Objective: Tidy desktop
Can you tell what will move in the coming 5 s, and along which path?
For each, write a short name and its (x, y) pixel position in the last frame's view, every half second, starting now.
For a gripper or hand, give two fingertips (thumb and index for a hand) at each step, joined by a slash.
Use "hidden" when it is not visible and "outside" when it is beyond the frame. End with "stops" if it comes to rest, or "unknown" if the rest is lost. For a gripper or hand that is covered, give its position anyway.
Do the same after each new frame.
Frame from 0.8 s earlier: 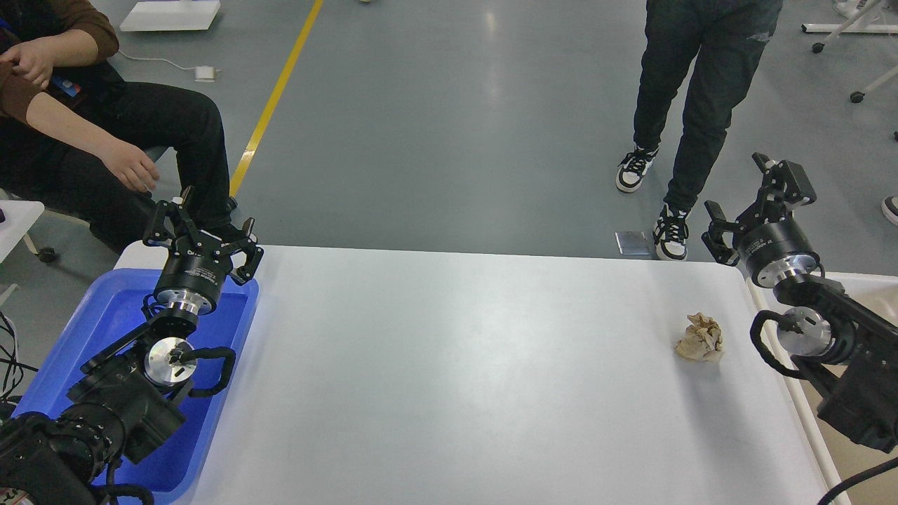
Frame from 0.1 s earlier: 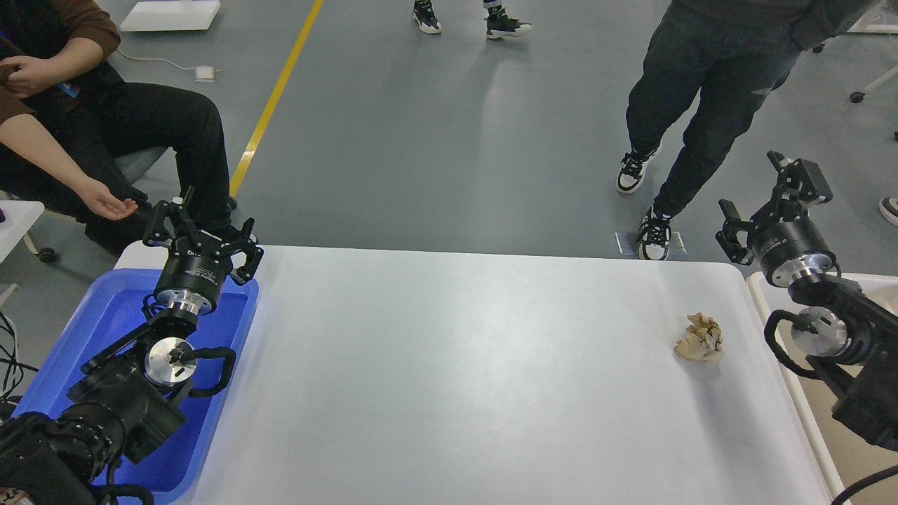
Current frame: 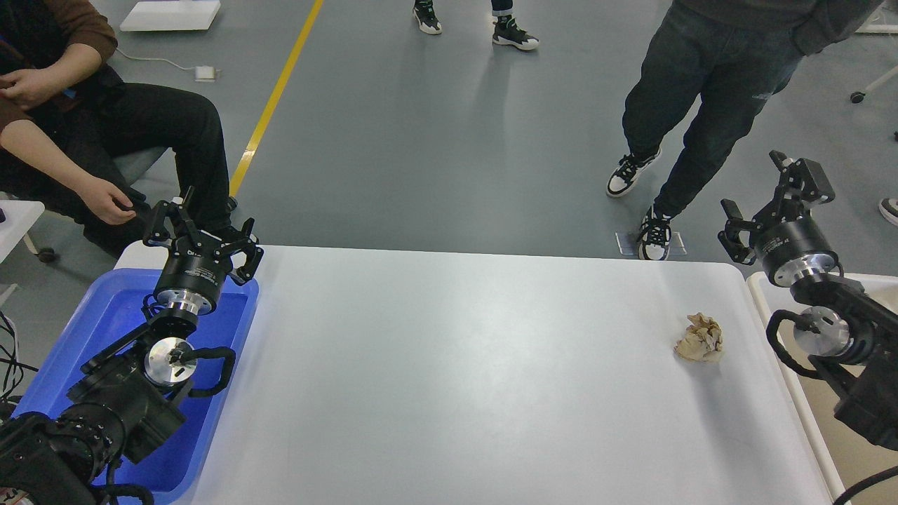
crumpled brown paper ball: (700, 339) (700, 339) (700, 339) (700, 339) (700, 339) (700, 339) (700, 339) (697, 343) (693, 348) (688, 356) (694, 344)
seated person's hand, left in image: (129, 203)/(133, 215) (112, 189)/(111, 201) (98, 188)/(94, 200) (98, 188)/(94, 201) (127, 177)/(123, 190) (149, 170)/(145, 183) stops
seated person's hand, right in image: (3, 77)/(6, 93) (72, 150)/(81, 164) (91, 179)/(102, 193) (92, 181)/(103, 196) (121, 173)/(132, 187) (143, 164)/(154, 177) stops
passerby's hand: outside outside outside outside (651, 112)/(659, 121) (771, 101)/(778, 108) outside outside (795, 178)/(807, 188) (843, 195)/(857, 211) outside
robot's right gripper: (788, 151)/(740, 194) (790, 155)/(743, 198) (803, 161)/(754, 203) (799, 157)/(756, 202) (681, 173)/(706, 203) (668, 291)/(712, 273) (659, 320)/(700, 295) (658, 334)/(700, 311) (652, 350)/(693, 327) (662, 345)/(663, 345) (669, 325)/(669, 325)

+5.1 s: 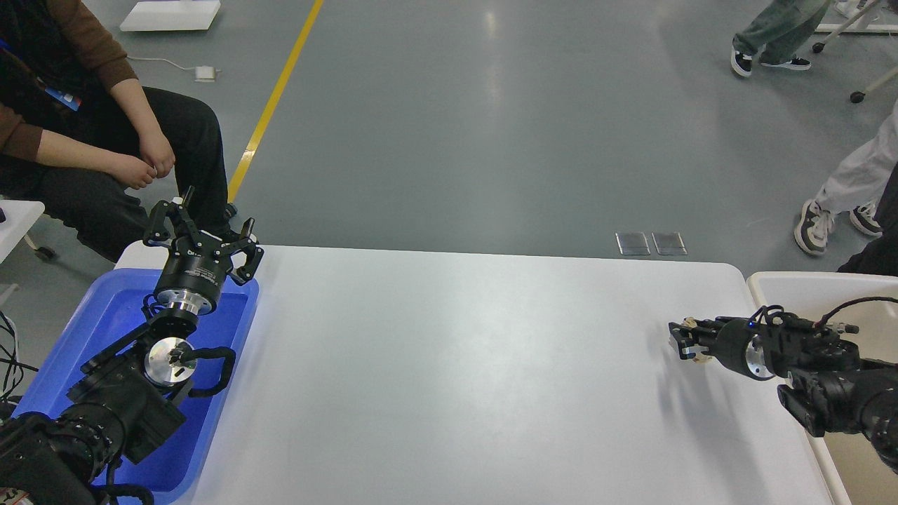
crumpled brown paper ball: (696, 341) (703, 284) (753, 201) (822, 157) (853, 249) (885, 341) (889, 379) (846, 388) hidden hidden hidden
seated person's hand, left in image: (154, 173)/(149, 184) (154, 173)/(149, 184) (154, 173)/(149, 184) (154, 173)/(149, 184) (154, 173)/(149, 184) (154, 173)/(149, 184) (154, 172)/(149, 184) (159, 169)/(154, 181) (183, 161)/(180, 175) (217, 159)/(215, 172) (254, 159)/(255, 170)
seated person's hand, right in image: (146, 163)/(157, 175) (146, 163)/(157, 175) (146, 163)/(157, 175) (146, 163)/(157, 175) (146, 163)/(157, 175) (146, 163)/(157, 175) (146, 163)/(157, 175) (148, 160)/(161, 173) (172, 155)/(183, 170) (204, 151)/(217, 166) (241, 149)/(254, 163)
robot's right gripper: (669, 320)/(669, 320) (672, 262)/(672, 262) (755, 157)/(755, 157) outside outside outside outside (894, 327)/outside (861, 278)/(881, 331) (888, 127)/(863, 187) (858, 47)/(801, 105)

